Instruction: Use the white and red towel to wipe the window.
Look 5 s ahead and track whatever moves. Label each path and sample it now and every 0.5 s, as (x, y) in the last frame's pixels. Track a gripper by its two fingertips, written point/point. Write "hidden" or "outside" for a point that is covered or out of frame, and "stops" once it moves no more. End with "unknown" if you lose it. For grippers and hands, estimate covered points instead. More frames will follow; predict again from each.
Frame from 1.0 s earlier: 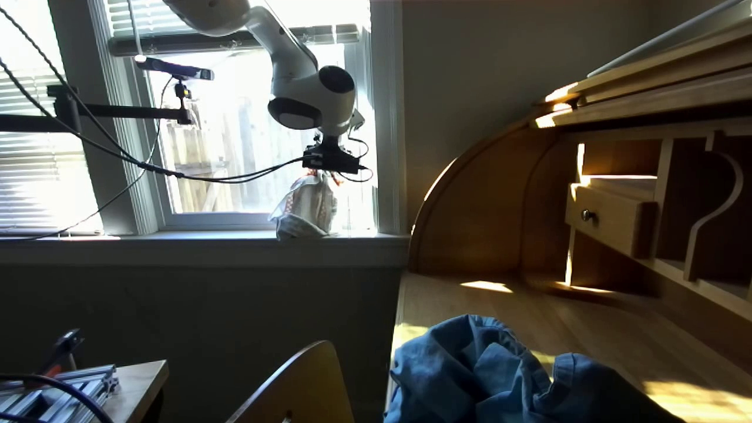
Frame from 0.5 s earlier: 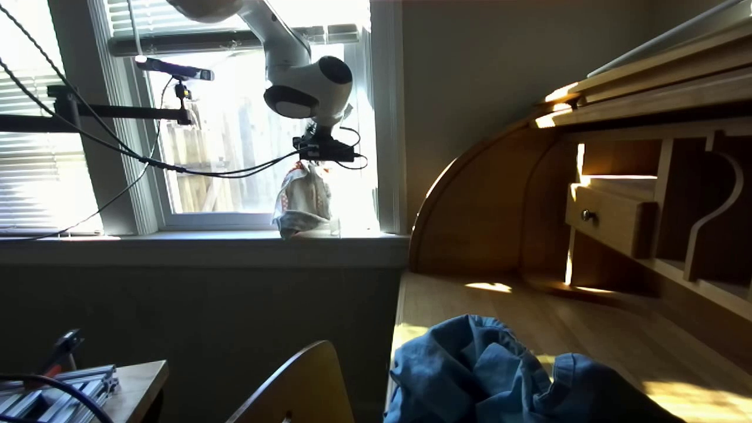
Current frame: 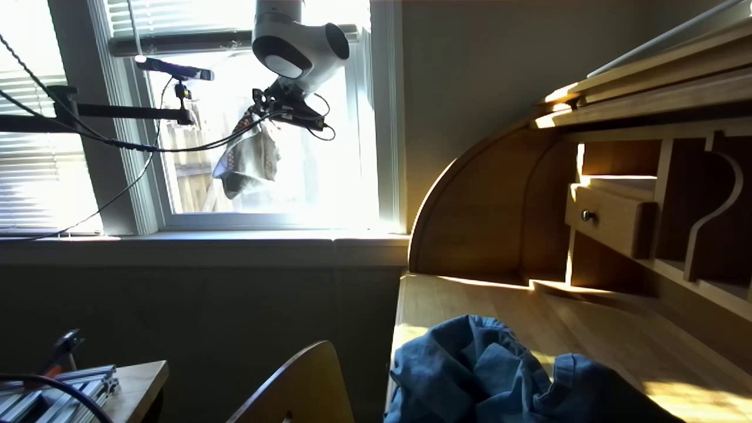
white and red towel: (247, 157) (261, 156) (265, 150) (283, 168) (298, 183) (303, 188) (330, 207) (364, 224) (398, 241) (430, 248) (431, 253)
gripper: (264, 114)/(261, 113) (269, 109)/(266, 108) (271, 103)/(267, 101) (277, 118)/(274, 117) (295, 127)/(292, 126) (299, 132)/(296, 131) (330, 152)/(327, 151) (357, 173)/(354, 171) (398, 176)/(395, 175) (431, 184)/(429, 183) (431, 189)/(429, 187)

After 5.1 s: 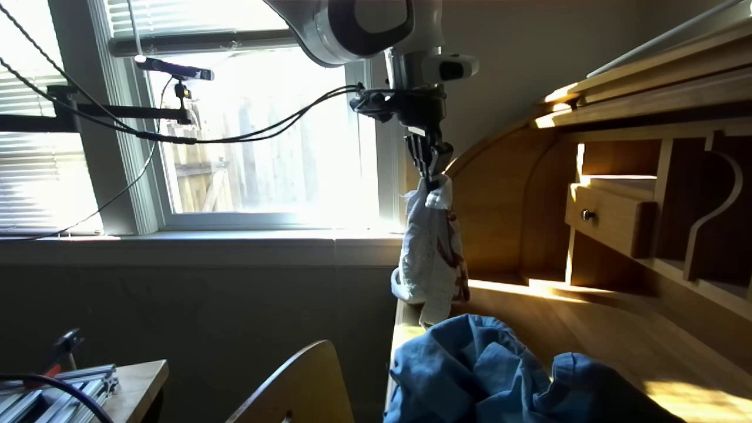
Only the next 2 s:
white and red towel: (431, 254) (437, 277) (441, 291) (442, 296) (443, 301)
gripper: (432, 192)/(430, 191) (454, 228)/(452, 226) (469, 256)/(468, 254) (467, 287)/(466, 285) (470, 282)/(463, 273)

